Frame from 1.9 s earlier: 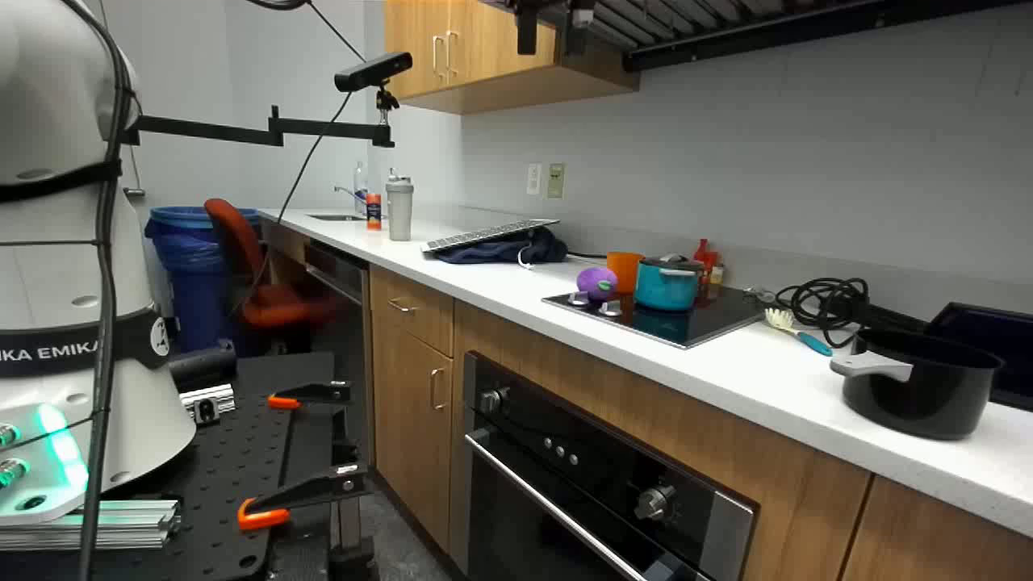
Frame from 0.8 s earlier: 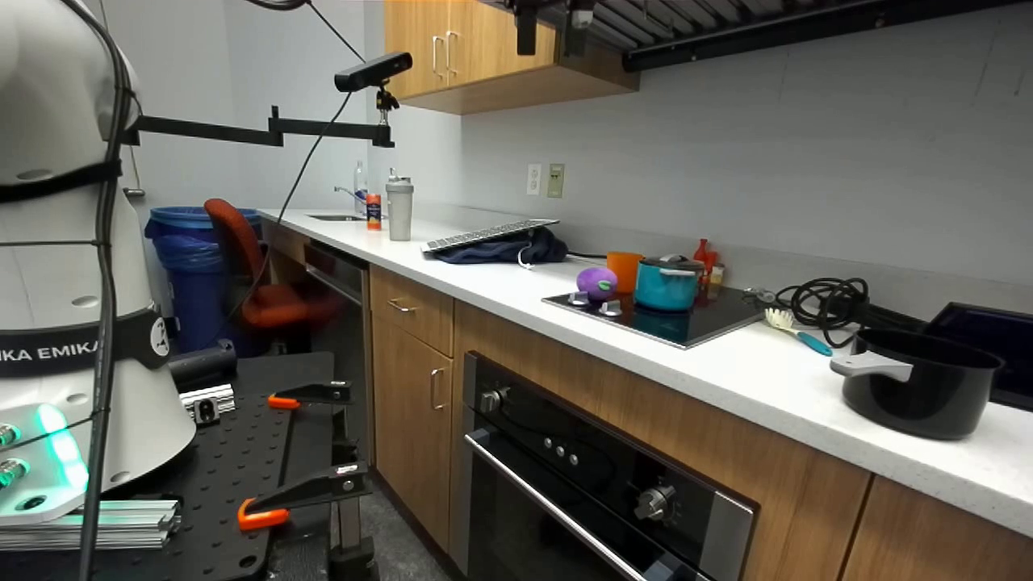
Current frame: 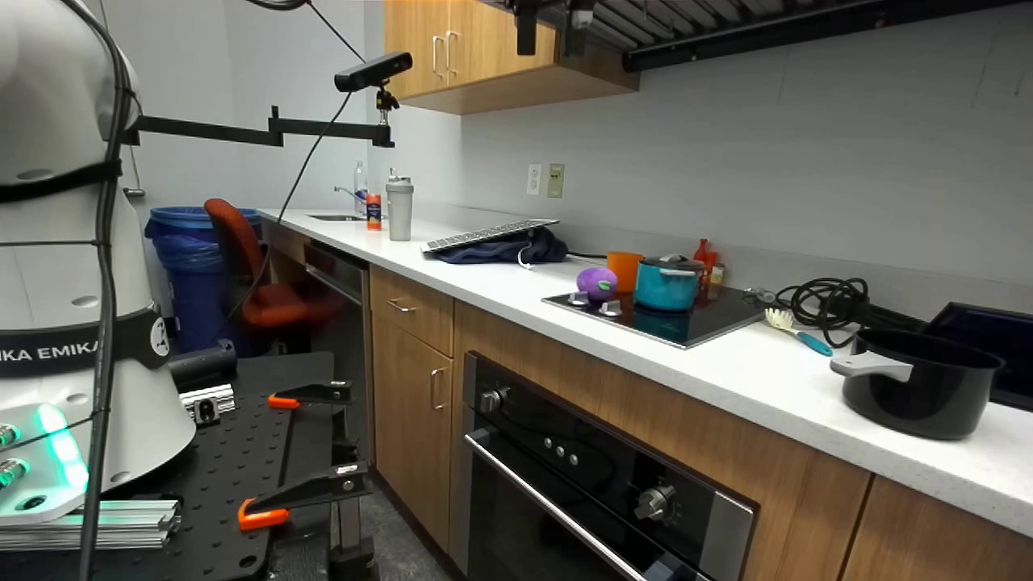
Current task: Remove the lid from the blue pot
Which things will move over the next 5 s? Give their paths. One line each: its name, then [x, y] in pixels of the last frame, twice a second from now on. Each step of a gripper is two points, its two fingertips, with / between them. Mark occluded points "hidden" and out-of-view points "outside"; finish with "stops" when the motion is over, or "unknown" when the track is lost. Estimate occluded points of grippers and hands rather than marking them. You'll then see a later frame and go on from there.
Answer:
gripper: [574, 56]/[530, 56] [574, 56]/[530, 56] [574, 56]/[530, 56] [574, 56]/[530, 56] [574, 56]/[530, 56] [574, 56]/[530, 56] [574, 56]/[530, 56] [569, 69]/[526, 67] [546, 119]/[508, 109] [558, 177]/[515, 163] [571, 212]/[525, 196]

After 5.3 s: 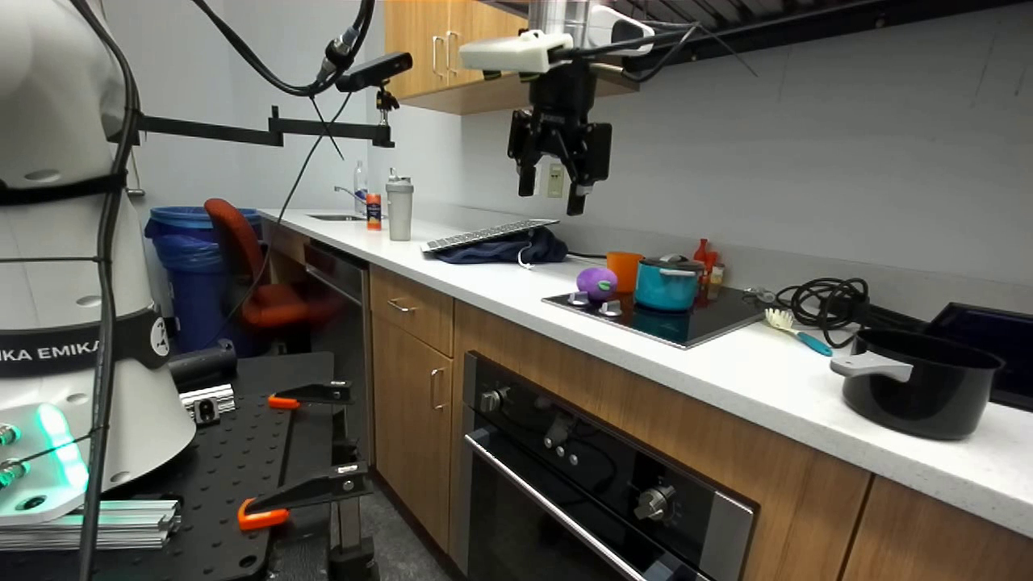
gripper: [574, 214]/[529, 198] [575, 214]/[529, 197] [575, 214]/[529, 197] [575, 214]/[529, 197] [586, 218]/[538, 203] [617, 234]/[565, 223] [629, 232]/[580, 226] [641, 222]/[592, 221] stops

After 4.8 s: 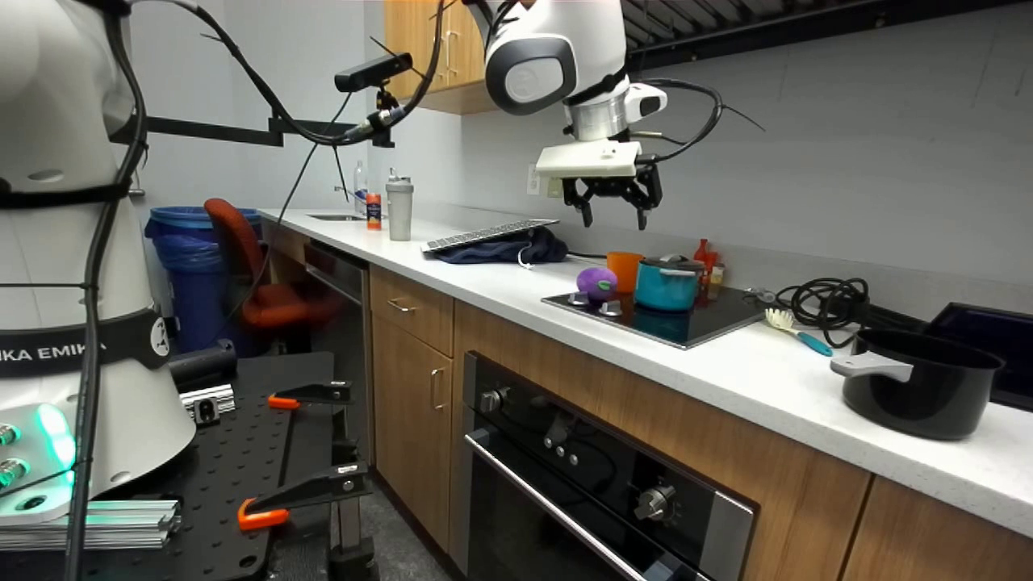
gripper: [641, 226]/[591, 224] [657, 221]/[608, 222] [674, 229]/[626, 232] [685, 228]/[639, 232] [691, 241]/[646, 244] [680, 256]/[650, 257] [669, 257]/[665, 257] [672, 241]/[671, 241] [669, 238]/[669, 238] [632, 245]/[632, 245] [620, 248]/[620, 248]

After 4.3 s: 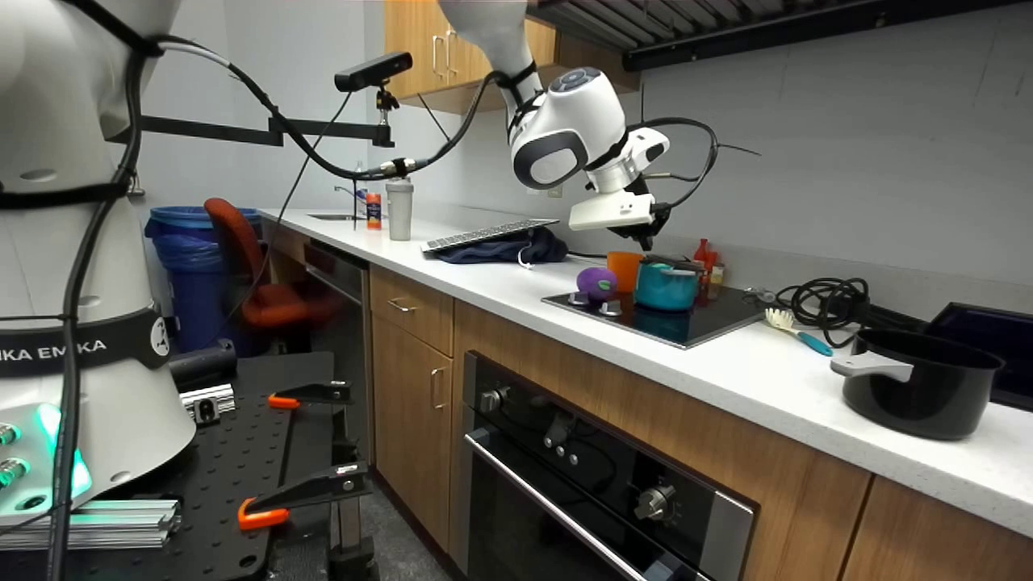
glass pot lid with dark knob: [671, 263] [671, 263] [671, 263] [672, 263] [674, 263] [674, 263] [673, 263] [673, 263] [673, 263] [687, 274] [705, 288]
gripper: [649, 246]/[648, 246] [618, 246]/[617, 246] [629, 255]/[629, 255] [634, 265]/[634, 265] [636, 266]/[635, 266] [636, 265]/[635, 265] [633, 258]/[633, 258] [632, 254]/[632, 254] [640, 249]/[640, 249] [651, 264]/[650, 264] [655, 269]/[654, 269]

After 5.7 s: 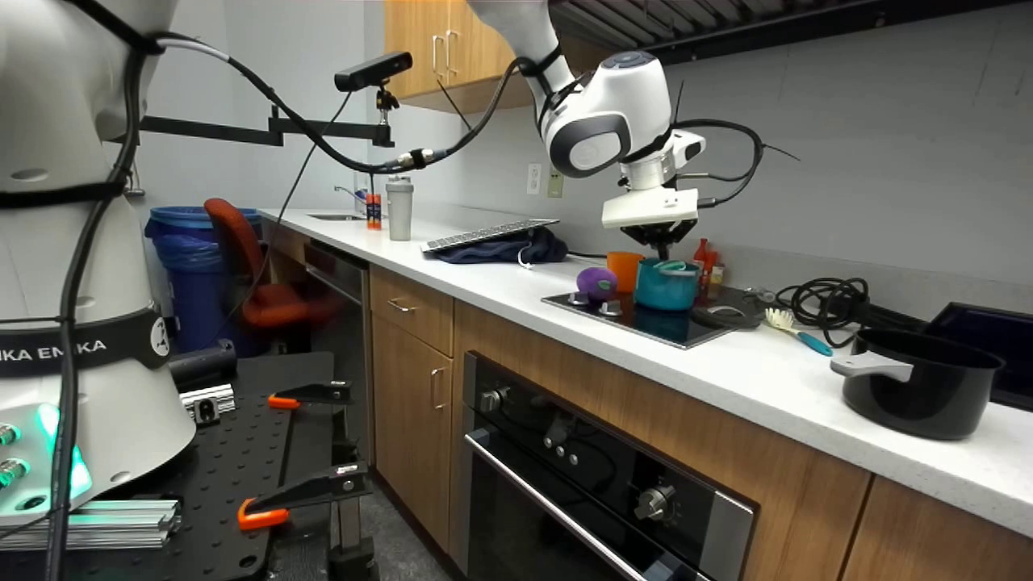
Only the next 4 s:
gripper: [665, 256]/[665, 256] [659, 220]/[658, 220] [640, 210]/[639, 210] [595, 212]/[595, 212] [575, 204]/[564, 207] [579, 171]/[542, 187] [577, 151]/[534, 173] stops

